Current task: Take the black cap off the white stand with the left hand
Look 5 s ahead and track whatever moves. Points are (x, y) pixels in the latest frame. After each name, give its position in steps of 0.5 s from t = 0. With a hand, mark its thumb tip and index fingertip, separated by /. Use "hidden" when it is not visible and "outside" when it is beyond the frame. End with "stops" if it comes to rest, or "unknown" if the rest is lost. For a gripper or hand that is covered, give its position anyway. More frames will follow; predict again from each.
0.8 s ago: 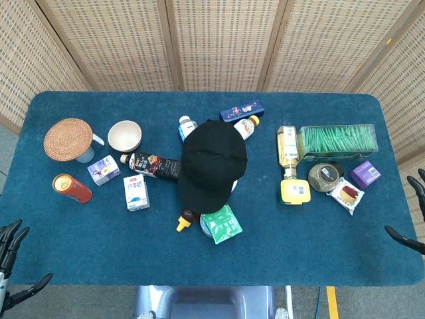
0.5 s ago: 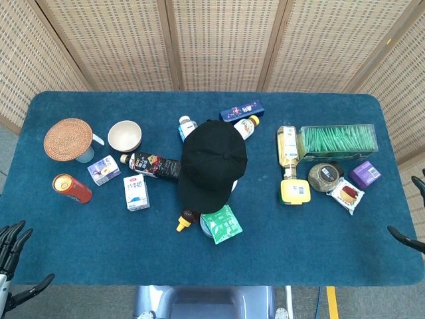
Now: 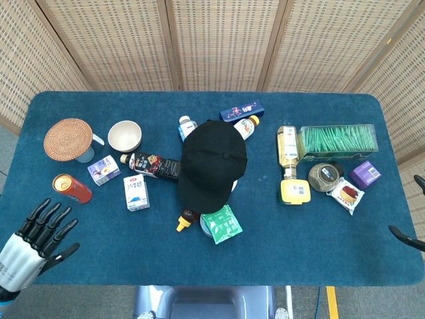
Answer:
black baseball cap: (212, 166) (212, 166) (212, 166) (212, 166) (212, 166) (213, 166) (212, 168) (215, 170) (218, 163) (206, 142) (159, 125)
left robot hand: (78, 245)/(77, 221) (118, 239)/(135, 233) (163, 225)/(181, 225) (196, 221)/(212, 227) (210, 211)/(226, 222) (213, 199)/(229, 213) (204, 198)/(220, 208) (197, 204)/(212, 208) (199, 197)/(214, 202) (184, 177)/(199, 180) (139, 157)/(151, 156)
right robot hand: (390, 227)/(414, 176) (387, 230)/(410, 179) (384, 229)/(406, 178) (387, 224)/(410, 173) (392, 222)/(418, 171) (391, 223)/(417, 172) (389, 224)/(414, 172) (387, 224)/(411, 173) (385, 225)/(407, 174) (383, 226)/(404, 175) (379, 228)/(399, 177)

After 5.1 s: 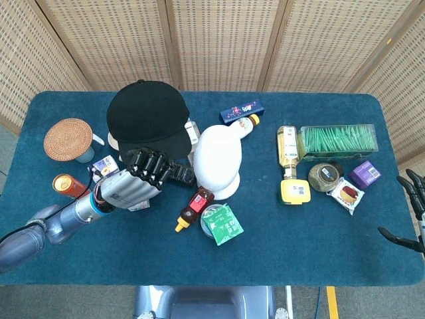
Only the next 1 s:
black baseball cap: (149, 122) (150, 136) (150, 141)
left robot hand: (129, 154)/(140, 151) (142, 165)/(152, 164) (147, 168)/(162, 172)

